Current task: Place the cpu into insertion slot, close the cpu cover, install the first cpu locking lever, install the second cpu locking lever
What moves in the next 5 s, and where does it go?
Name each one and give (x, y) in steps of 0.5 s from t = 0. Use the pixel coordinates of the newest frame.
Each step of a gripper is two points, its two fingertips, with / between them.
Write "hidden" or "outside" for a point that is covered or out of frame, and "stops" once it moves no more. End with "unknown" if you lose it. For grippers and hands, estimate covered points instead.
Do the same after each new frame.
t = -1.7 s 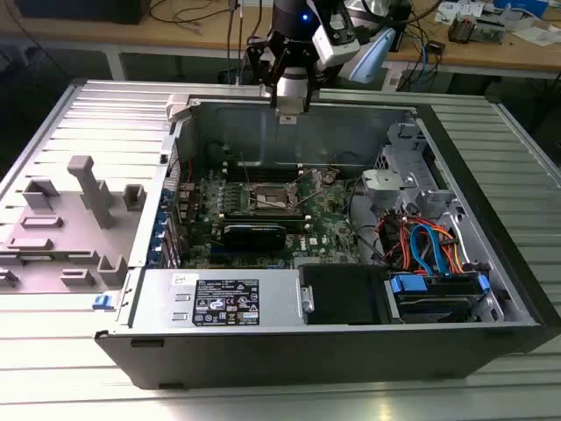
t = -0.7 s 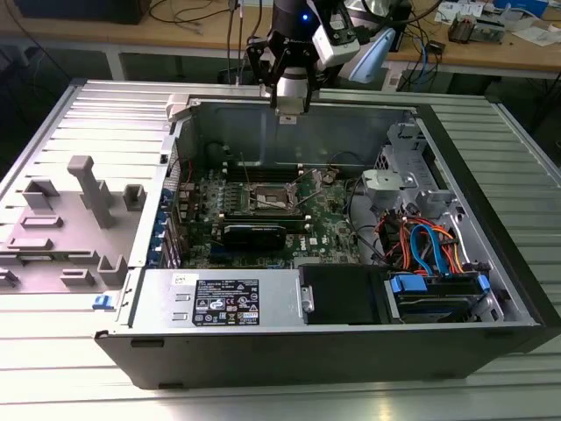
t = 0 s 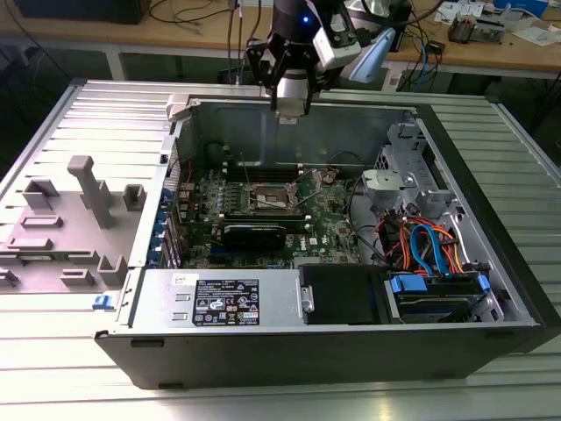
silver CPU chip: (291, 108) (291, 111) (291, 113) (291, 115) (291, 116) (291, 116) (291, 118) (292, 120) (292, 122) stops
gripper: (303, 109)/(275, 107) (304, 113)/(275, 111) (304, 116)/(276, 115) (305, 118)/(276, 116) (305, 118)/(276, 116) (305, 119)/(276, 116) (306, 120)/(277, 116) (307, 122)/(278, 116) (307, 124)/(278, 118) (307, 127)/(278, 121) (307, 130)/(279, 123)

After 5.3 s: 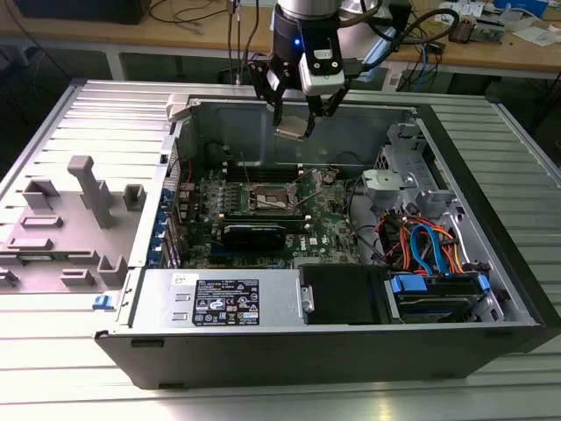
silver CPU chip: (293, 127) (293, 131) (293, 132) (293, 135) (293, 135) (293, 135) (293, 135) (293, 137) (293, 140) stops
gripper: (307, 132)/(279, 125) (307, 135)/(280, 127) (307, 138)/(281, 129) (308, 140)/(282, 130) (308, 140)/(282, 130) (308, 140)/(282, 130) (308, 140)/(282, 130) (308, 142)/(283, 131) (308, 146)/(283, 134) stops

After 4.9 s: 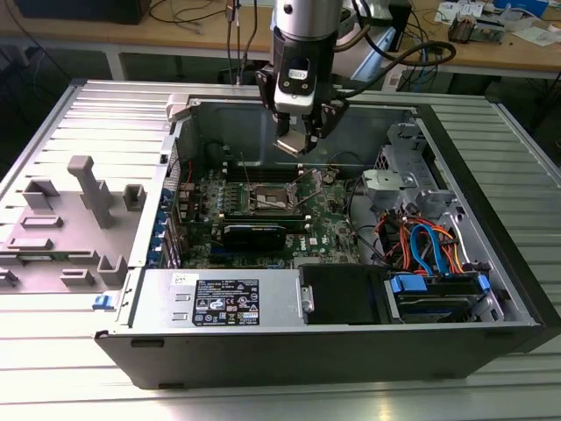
silver CPU chip: (293, 142) (292, 145) (292, 147) (291, 148) (291, 149) (291, 150) (291, 151) (291, 151) stops
gripper: (307, 149)/(285, 137) (306, 152)/(284, 139) (306, 155)/(286, 141) (305, 157)/(286, 142) (305, 157)/(286, 142) (305, 158)/(286, 142) (306, 160)/(286, 145) stops

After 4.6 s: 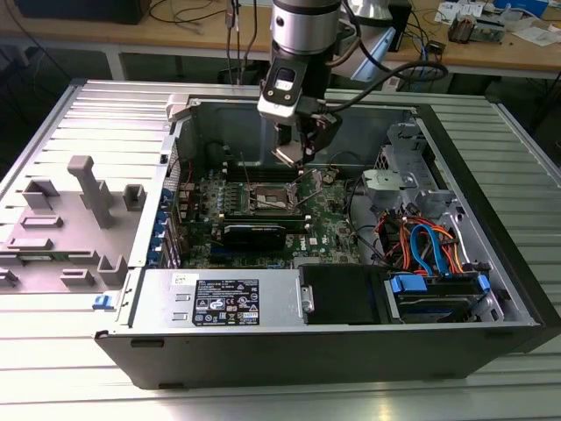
silver CPU chip: (290, 153) (290, 156) (289, 159) (289, 161) (289, 164) stops
gripper: (305, 162)/(286, 147) (304, 164)/(285, 148) (303, 167)/(286, 151) (302, 170)/(286, 154) (302, 173)/(287, 156) (301, 176)/(287, 159) stops

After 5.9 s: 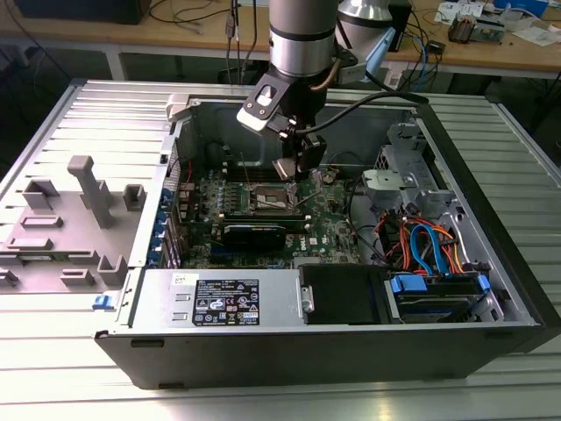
silver CPU chip: (288, 168) (288, 168) (284, 169) (278, 172) (278, 174) (278, 176) (278, 177) stops
gripper: (299, 178)/(289, 160) (299, 178)/(289, 160) (299, 180)/(289, 161) (288, 184)/(280, 165) (286, 188)/(280, 170) (286, 190)/(280, 171) (286, 190)/(280, 171) (286, 190)/(280, 171) (285, 190)/(280, 172) (284, 193)/(280, 174) (282, 194)/(279, 175)

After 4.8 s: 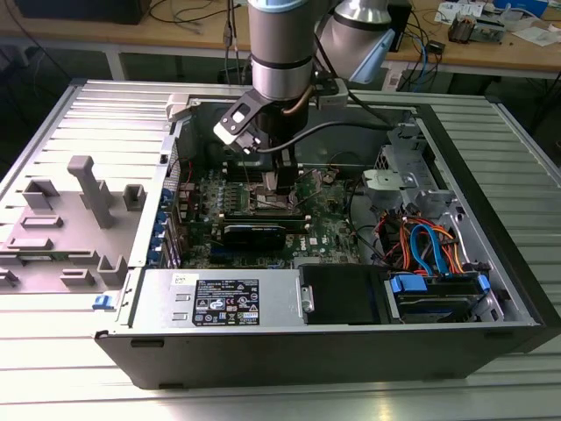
silver CPU chip: (276, 180) (275, 183) (274, 187) (272, 191) stops
gripper: (282, 193)/(279, 174) (281, 196)/(278, 177) (279, 198)/(276, 180) (276, 203)/(275, 185) (275, 206)/(274, 187) stops

